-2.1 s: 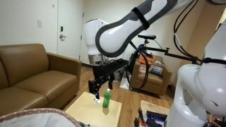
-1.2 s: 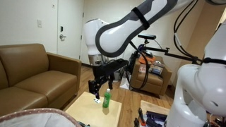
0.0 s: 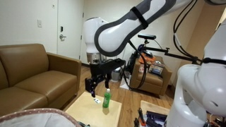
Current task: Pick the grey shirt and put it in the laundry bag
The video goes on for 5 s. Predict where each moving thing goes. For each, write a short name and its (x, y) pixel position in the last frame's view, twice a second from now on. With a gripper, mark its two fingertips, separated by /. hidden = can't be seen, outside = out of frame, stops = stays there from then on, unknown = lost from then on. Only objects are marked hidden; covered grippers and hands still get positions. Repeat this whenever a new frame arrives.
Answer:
grey-blue shirt: (79, 126) (79, 126) (79, 126) (79, 126) (79, 126) (79, 126) (79, 126) (79, 125) (77, 124) (75, 119) (74, 111)
gripper: (107, 88)/(95, 96) (95, 91)/(83, 99) (85, 104)/(73, 114) (81, 115)/outside (81, 122)/outside (81, 121)/outside outside outside (73, 123)/(71, 124) (73, 106)/(72, 107) (75, 100)/(74, 100)

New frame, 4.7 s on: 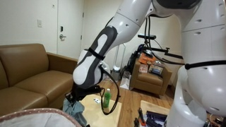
grey-blue shirt: (74, 117) (74, 107) (72, 98) (70, 90) (54, 80) (54, 82) (45, 85) (38, 94) (45, 105) (39, 103) (27, 98)
gripper: (75, 106)/(73, 106) (77, 86)/(76, 87) (78, 67)/(77, 67) (75, 61)/(74, 61) (58, 46)/(57, 46) (55, 48)/(54, 48) (41, 54)/(40, 55) (43, 65)/(42, 66) (47, 92)/(46, 93) (44, 83)/(43, 85) (10, 70)/(8, 72)

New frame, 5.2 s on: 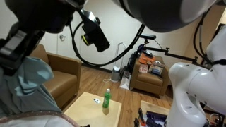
grey-blue shirt: (25, 99) (25, 79) (18, 75) (10, 85) (13, 91) (11, 99) hidden hidden hidden hidden hidden
gripper: (9, 69)/(7, 72) (3, 31)/outside outside outside outside outside outside outside outside (27, 121)/outside (28, 92)/outside

